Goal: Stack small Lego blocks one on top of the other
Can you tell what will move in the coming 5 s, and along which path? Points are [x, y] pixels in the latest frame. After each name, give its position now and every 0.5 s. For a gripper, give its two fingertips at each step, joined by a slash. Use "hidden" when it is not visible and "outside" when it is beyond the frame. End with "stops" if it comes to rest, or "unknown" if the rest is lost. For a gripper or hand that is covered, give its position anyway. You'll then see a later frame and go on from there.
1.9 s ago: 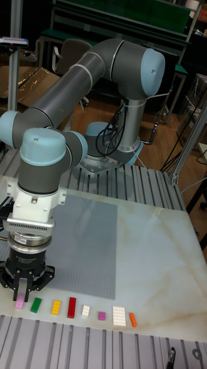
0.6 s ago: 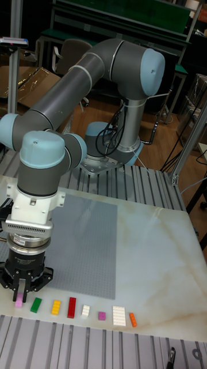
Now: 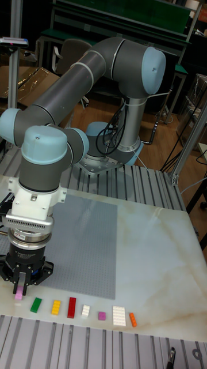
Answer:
light pink Lego brick: [19, 293] [21, 285] [23, 282] [26, 280] [28, 279] [31, 278] [33, 278] [34, 275] [35, 272] [36, 269] [36, 267]
black two-finger gripper: [15, 294]/[24, 295] [17, 286]/[26, 288] [19, 282]/[28, 284] [21, 281]/[31, 282] [24, 279]/[33, 281] [26, 279]/[35, 281] [28, 278]/[38, 280] [29, 276]/[38, 278] [30, 272]/[40, 275] [31, 269]/[41, 271] [31, 267]/[41, 269]

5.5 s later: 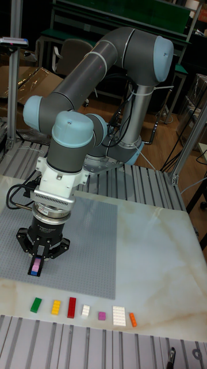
black two-finger gripper: [32, 265]/[41, 267] [31, 266]/[41, 268] [31, 267]/[41, 269] [31, 267]/[40, 269] [31, 267]/[40, 268] [30, 266]/[40, 268] [30, 266]/[40, 268] [30, 267]/[42, 268] [29, 267]/[44, 269] [25, 265]/[40, 267] [18, 262]/[27, 263]

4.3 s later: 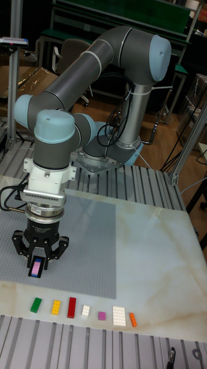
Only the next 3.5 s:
black two-finger gripper: [28, 267]/[46, 269] [21, 263]/[32, 265] [13, 260]/[18, 261] outside outside outside outside outside

